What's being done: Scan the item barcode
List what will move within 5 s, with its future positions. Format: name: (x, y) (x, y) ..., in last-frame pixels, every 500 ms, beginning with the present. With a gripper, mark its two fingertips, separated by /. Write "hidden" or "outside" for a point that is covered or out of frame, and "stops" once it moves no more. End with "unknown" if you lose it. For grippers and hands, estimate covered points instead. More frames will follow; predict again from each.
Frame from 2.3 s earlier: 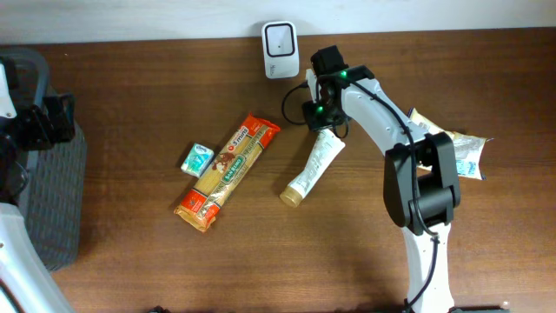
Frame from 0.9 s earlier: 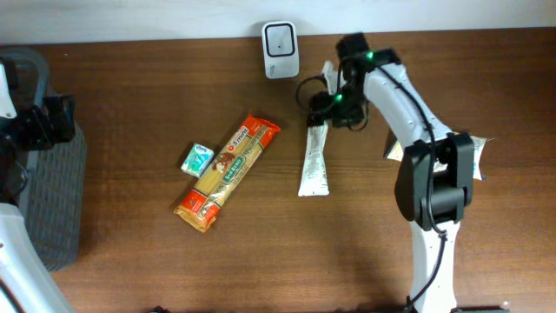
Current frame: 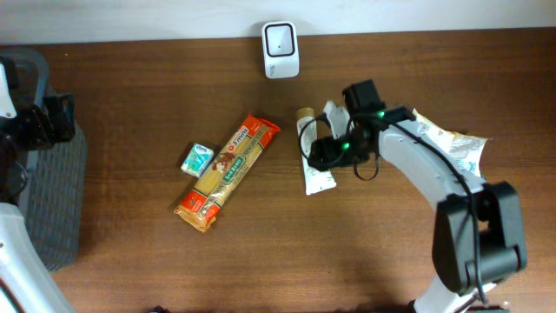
white tube with gold cap: (314, 152) (314, 151) (314, 110) (296, 71) (283, 49) (343, 86) (385, 129) (387, 136) stops
robot's right gripper: (310, 166)/(334, 161) (314, 168)/(315, 168) (312, 130)/(313, 130) (321, 42)/(322, 42) (312, 51)/(312, 51) (370, 87)/(371, 87) (378, 139)/(401, 144) (226, 134)/(249, 133) (224, 182)/(244, 179) (246, 161)/(265, 163) (259, 173)/(259, 173)

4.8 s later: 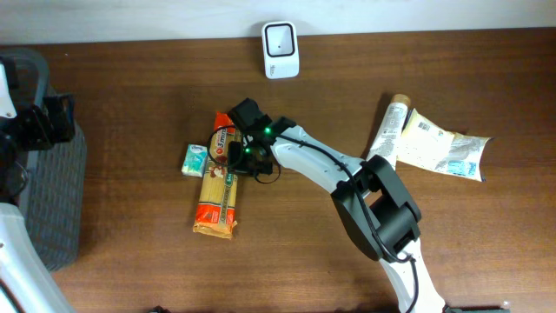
orange spaghetti packet: (221, 175) (244, 174) (268, 172) (272, 170) (272, 167) (273, 163) (285, 145) (299, 84) (276, 65) (263, 49) (263, 37)
robot's right gripper: (235, 173)/(236, 173) (315, 160)/(316, 160) (243, 182)/(267, 166) (269, 176)/(269, 175) (277, 165)/(282, 165) (276, 166)/(298, 160) (285, 166)/(288, 167) (329, 81)/(328, 82) (324, 96)/(326, 96) (273, 37)/(274, 34) (284, 32)/(285, 29)

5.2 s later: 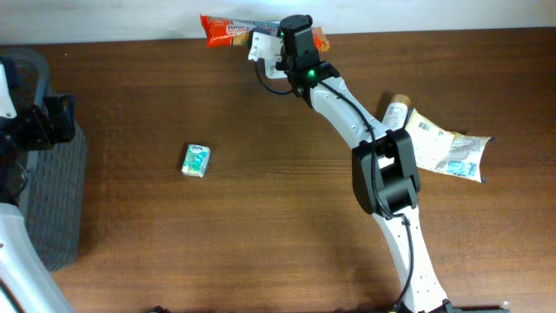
orange spaghetti packet: (263, 33) (299, 71) (337, 114) (364, 150) stops
small teal tissue pack: (195, 161) (195, 161) (195, 161) (195, 161) (196, 161) (205, 162) (215, 163) (233, 162) (255, 159) (272, 144) (282, 112)
robot's right gripper: (281, 33)/(282, 31) (279, 35)/(280, 33) (346, 145)/(349, 145) (336, 110)/(358, 112) (195, 157)/(214, 151) (235, 172)/(250, 166) (203, 167)/(220, 161) (265, 147)/(266, 146) (252, 160)/(273, 146) (271, 165)/(282, 162) (273, 120)/(273, 120)

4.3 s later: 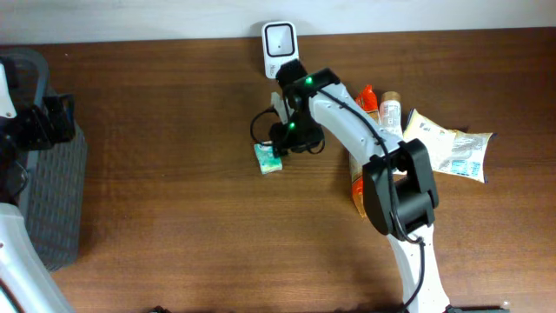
small teal tissue pack: (268, 157) (278, 125) (288, 92) (286, 43) (283, 25) (318, 62) (367, 132) (392, 193) stops
robot's left gripper: (13, 101)/(71, 97) (13, 101)/(71, 97) (13, 101)/(71, 97) (13, 101)/(71, 97) (13, 101)/(71, 97) (13, 100)/(70, 97) (13, 101)/(71, 97) (13, 101)/(71, 97) (12, 101)/(70, 97) (12, 101)/(70, 97) (69, 137)/(121, 137)
robot's right gripper: (275, 157)/(292, 152) (273, 159)/(273, 159) (286, 98)/(286, 98) (284, 68)/(284, 68) (299, 34)/(300, 34) (300, 34)/(300, 34) (394, 136)/(405, 137) (398, 74)/(449, 81) (430, 134)/(490, 131) (387, 191)/(432, 185) (387, 191)/(431, 185)

